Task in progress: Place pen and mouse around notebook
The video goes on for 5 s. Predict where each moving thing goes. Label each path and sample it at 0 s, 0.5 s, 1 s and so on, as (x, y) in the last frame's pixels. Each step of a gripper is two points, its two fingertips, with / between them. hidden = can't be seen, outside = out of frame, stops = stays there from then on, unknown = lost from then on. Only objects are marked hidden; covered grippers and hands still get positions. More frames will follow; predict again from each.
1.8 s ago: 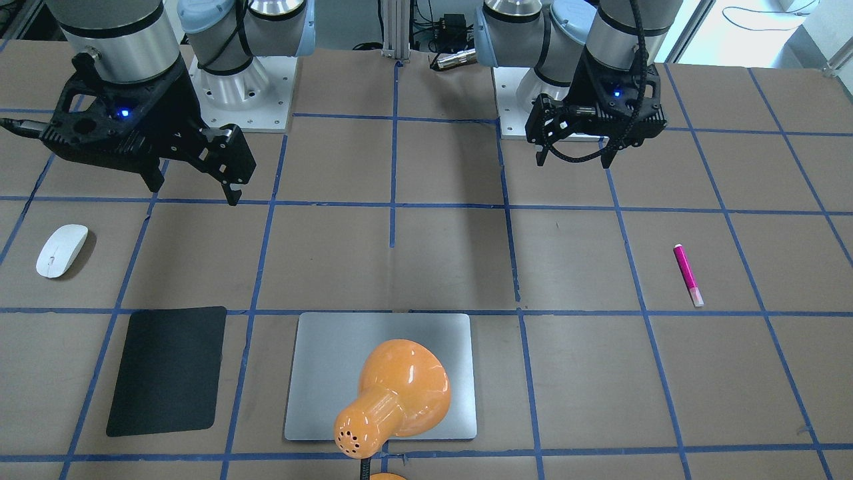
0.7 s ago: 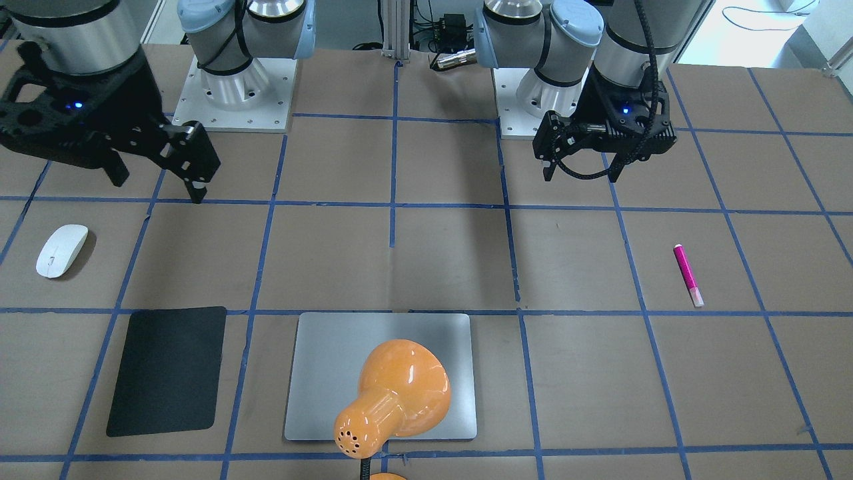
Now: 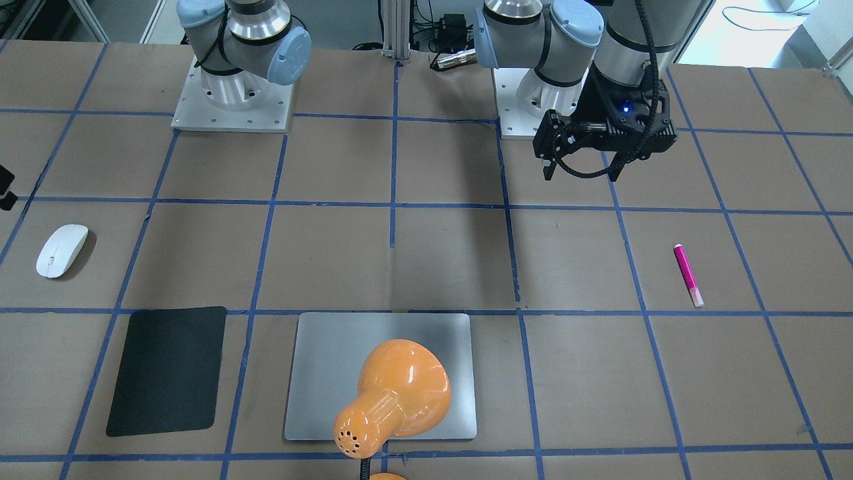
white computer mouse: (61, 251) (61, 251) (61, 251) (61, 251) (53, 256) (35, 267) (17, 278) (54, 305) (114, 339) (161, 365) (164, 365)
robot's left gripper: (607, 179)/(549, 178) (627, 186)/(572, 188) (685, 190)/(635, 196) (733, 196)/(686, 206) (728, 223)/(685, 229) (719, 248)/(678, 253) (706, 268)/(669, 271) (696, 272)/(673, 274) (689, 273)/(677, 274) (688, 274)/(680, 275) (700, 270)/(693, 271)
robot's right gripper: (12, 205)/outside (39, 231)/outside (79, 247)/(34, 242) (86, 249)/(43, 245) (87, 250)/(46, 246) (77, 249)/(48, 246) (50, 264)/(15, 261) (57, 313)/(15, 316) (151, 347)/(113, 350) (189, 360)/(154, 362) (193, 360)/(156, 361)

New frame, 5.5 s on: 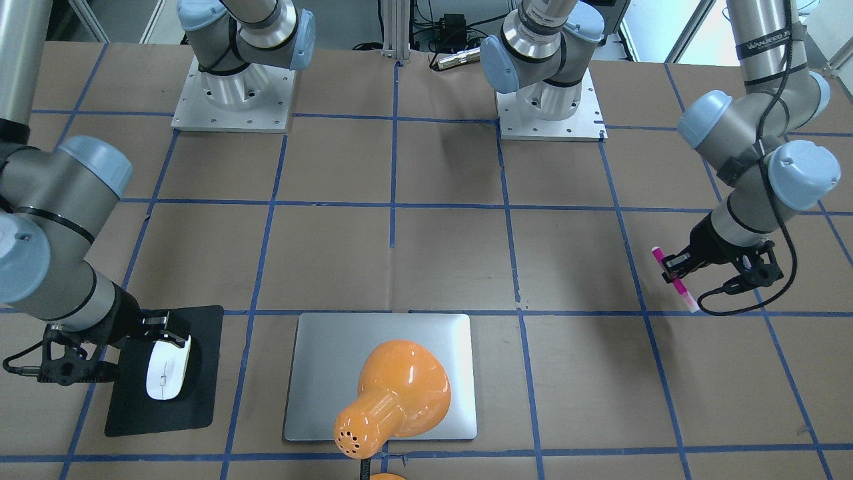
pink pen: (674, 279) (586, 279) (504, 275) (446, 268) (420, 267) (393, 266) stops
robot's left gripper: (674, 276)/(667, 278) (587, 281)/(580, 285) (501, 271)/(495, 276) (440, 264)/(436, 270) (403, 260)/(400, 267) (387, 263)/(386, 270) (386, 263)/(384, 273) (402, 255)/(389, 286) (463, 263)/(433, 293) (535, 255)/(495, 275) (610, 231)/(559, 238)
robot's right gripper: (184, 341)/(129, 342) (206, 276)/(143, 274) (249, 186)/(182, 181) (262, 170)/(196, 165) (263, 168)/(196, 163) (261, 169)/(195, 163) stops

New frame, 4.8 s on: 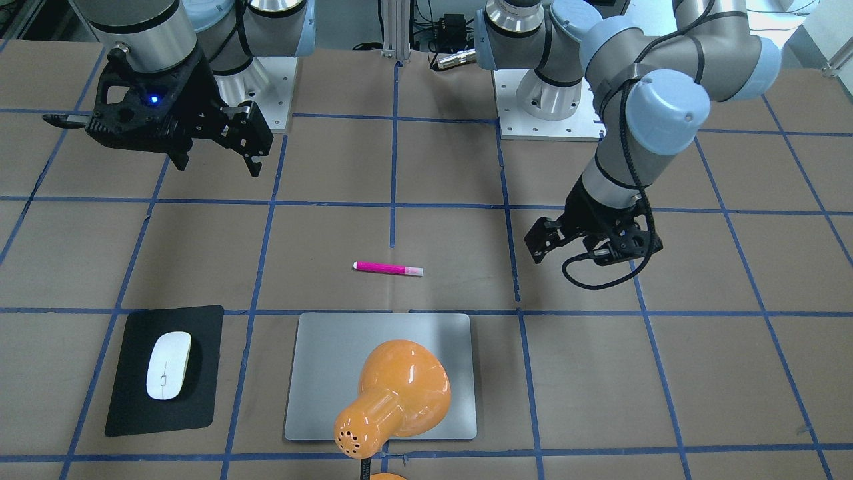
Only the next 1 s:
robot's left gripper: (581, 247)/(535, 259) (626, 193)/(571, 199) (608, 168)/(549, 169)

